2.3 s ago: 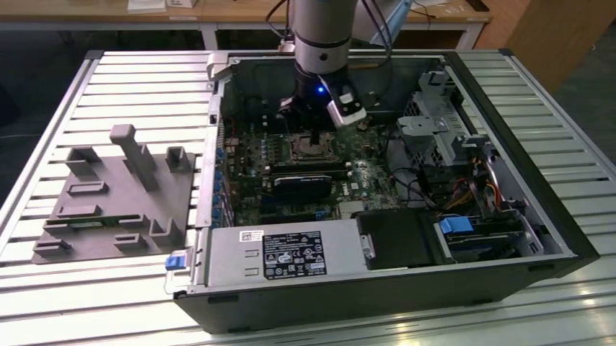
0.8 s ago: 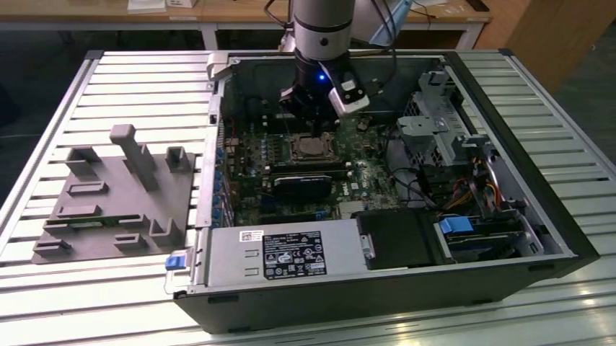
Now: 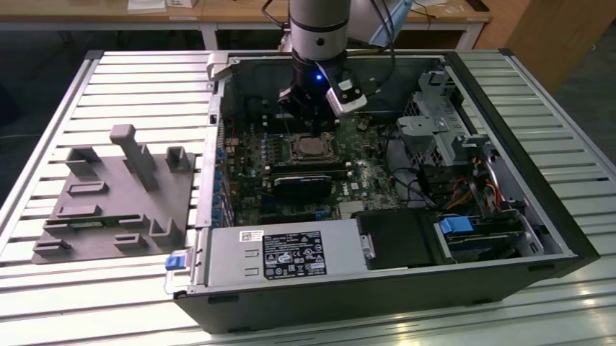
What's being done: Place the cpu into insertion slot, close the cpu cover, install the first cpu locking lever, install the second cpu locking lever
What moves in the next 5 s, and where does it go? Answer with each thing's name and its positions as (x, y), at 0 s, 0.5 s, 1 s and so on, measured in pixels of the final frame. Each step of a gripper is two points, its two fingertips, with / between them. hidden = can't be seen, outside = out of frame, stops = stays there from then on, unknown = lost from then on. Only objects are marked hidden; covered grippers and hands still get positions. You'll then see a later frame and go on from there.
gripper: (317, 137)/(317, 137) (317, 137)/(317, 137) (317, 137)/(317, 137) (316, 137)/(316, 137) (312, 137)/(312, 137) (304, 138)/(304, 138) (297, 138)/(297, 138) (291, 139)/(290, 139) (286, 137)/(286, 137) (283, 133)/(283, 133) (281, 129)/(281, 129)

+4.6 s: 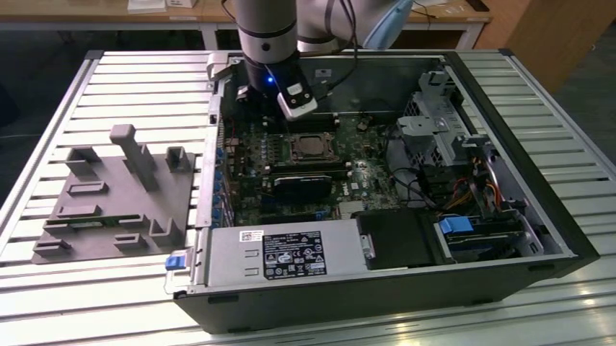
first metal locking lever: (287, 127) (287, 127) (287, 127) (290, 127) (293, 126) (296, 126) (303, 128) stops
gripper: (283, 133)/(283, 133) (281, 128)/(280, 128) (280, 122)/(280, 122) (281, 122)/(281, 122) (286, 122)/(286, 122) (293, 122)/(293, 122) (297, 121)/(297, 121) (297, 121)/(297, 121) (299, 122)/(299, 122) (304, 121)/(304, 121) (308, 121)/(308, 121)

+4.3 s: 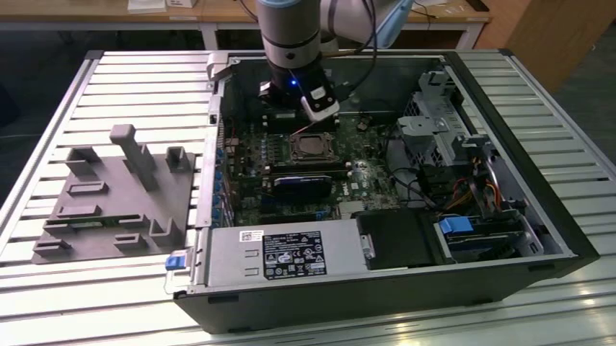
gripper: (302, 122)/(302, 122) (307, 121)/(307, 121) (310, 121)/(310, 121) (311, 124)/(311, 124) (311, 126)/(311, 126) (311, 127)/(311, 127) stops

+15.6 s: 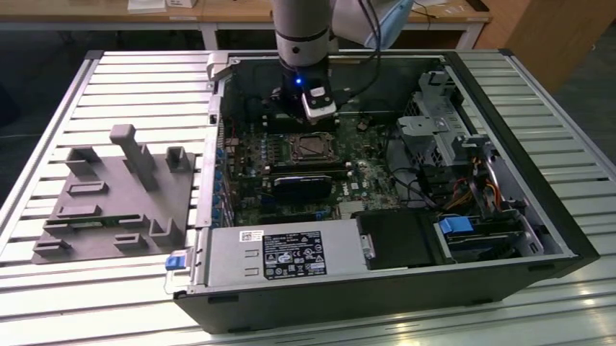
gripper: (310, 134)/(309, 134) (312, 137)/(312, 137) (313, 139)/(313, 139) (314, 143)/(314, 143) (315, 146)/(315, 146) (315, 148)/(315, 148) (316, 147)/(315, 147) (316, 142)/(316, 142) stops

